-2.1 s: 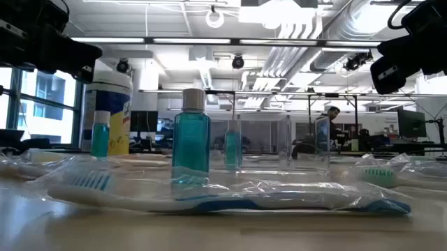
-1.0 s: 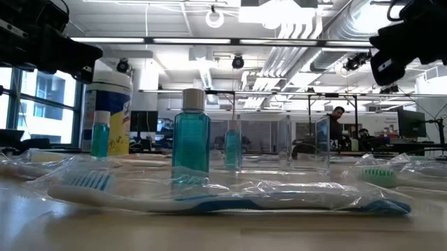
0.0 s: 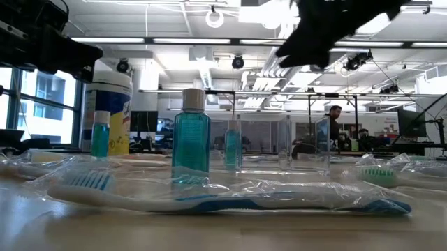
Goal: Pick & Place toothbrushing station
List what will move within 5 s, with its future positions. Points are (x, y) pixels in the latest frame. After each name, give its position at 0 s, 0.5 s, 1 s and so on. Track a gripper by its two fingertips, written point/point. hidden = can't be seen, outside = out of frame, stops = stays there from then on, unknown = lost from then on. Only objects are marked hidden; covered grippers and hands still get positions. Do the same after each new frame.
small blue mouthwash bottle: (233, 145) (233, 145) (233, 145) (233, 145) (233, 145) (233, 145) (233, 145) (236, 134) (242, 111) (251, 93) (258, 82)
robot's left gripper: (98, 59)/(98, 59) (109, 60)/(101, 54) (112, 61)/(98, 52) (112, 61)/(98, 52) (112, 62)/(98, 51) stops
robot's right gripper: (274, 56)/(278, 66) (241, 81)/(247, 88) (230, 104)/(238, 108) (227, 113)/(235, 116) (225, 120)/(233, 123) (226, 123)/(234, 125) (229, 124)/(232, 125) (231, 120)/(234, 120) (249, 74)/(250, 76) (273, 10)/(269, 17) (254, 49)/(250, 54)

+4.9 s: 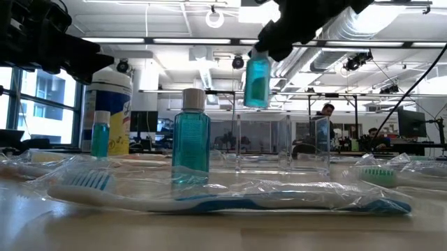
small blue mouthwash bottle: (258, 78) (257, 99) (254, 122) (250, 140) stops
robot's right gripper: (256, 48)/(252, 52) (254, 74)/(251, 78) (249, 104)/(246, 106) (246, 113)/(243, 115) (248, 112)/(242, 116) (252, 91)/(246, 94) (313, 62)/(304, 68) (365, 98)/(358, 100) (384, 136)/(370, 132) (394, 169)/(376, 162) (394, 175)/(386, 173)

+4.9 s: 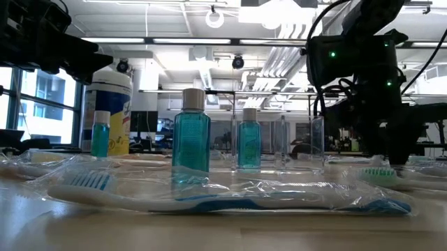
wrapped purple toothbrush: (400, 162) (402, 163) (375, 126) (341, 79) (311, 39) (296, 22) (286, 67) (289, 82) (288, 93) (288, 104) (287, 116)
robot's left gripper: (110, 65)/(95, 54) (110, 65)/(95, 54) (110, 64)/(95, 53) (110, 29)/(95, 16) (111, 29)/(95, 17) (111, 35)/(95, 22) (111, 35)/(95, 23) (111, 37)/(95, 24) stops
robot's right gripper: (395, 176)/(381, 172) (388, 172)/(388, 172) (381, 133)/(381, 133) (340, 84)/(340, 84) (294, 5)/(294, 6) outside (286, 40)/(286, 40) (285, 53)/(285, 54) (287, 65)/(287, 65) (279, 82)/(279, 82) (278, 89)/(278, 90)

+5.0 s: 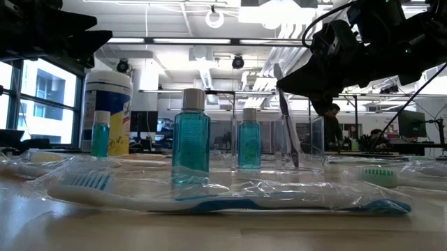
robot's left gripper: (111, 39)/(95, 27) (111, 40)/(95, 28) (111, 40)/(95, 28) (111, 41)/(95, 29) (111, 41)/(95, 29) (111, 41)/(96, 29) (111, 42)/(96, 30) (111, 48)/(95, 37) stops
robot's right gripper: (278, 89)/(278, 90) (279, 91)/(279, 94) (279, 86)/(278, 98) (293, 65)/(288, 80) outside/(369, 10) outside/(389, 2) outside outside outside outside outside

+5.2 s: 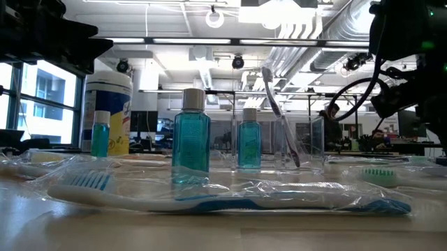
wrapped dark purple toothbrush: (444, 169) (443, 151) (441, 132) (424, 103) (353, 46) (304, 15) (274, 4) (267, 5) (259, 15) (258, 20) (256, 22)
robot's left gripper: (111, 48)/(95, 37) (111, 49)/(95, 36) (112, 49)/(98, 37) (110, 32)/(94, 17) (119, 32)/(100, 9) (162, 23)/(147, 0) outside outside outside outside outside
robot's right gripper: outside outside outside (410, 94)/(410, 94) (331, 2)/(331, 3) outside outside outside outside outside outside

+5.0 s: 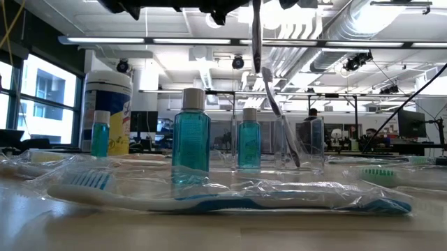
wrapped dark purple toothbrush: (256, 22) (255, 25) (246, 21) (220, 10) (208, 32) (217, 60) (219, 68) (223, 80) (225, 93) (224, 105) (223, 113)
robot's left gripper: outside outside outside outside outside (228, 39)/(228, 38) (229, 48)/(229, 47) (234, 58)/(234, 57) (236, 70)/(236, 69) (238, 83)/(237, 81) (232, 99)/(232, 97)
robot's right gripper: outside outside outside/(292, 5) (320, 10)/(309, 31) (306, 35)/(304, 46) stops

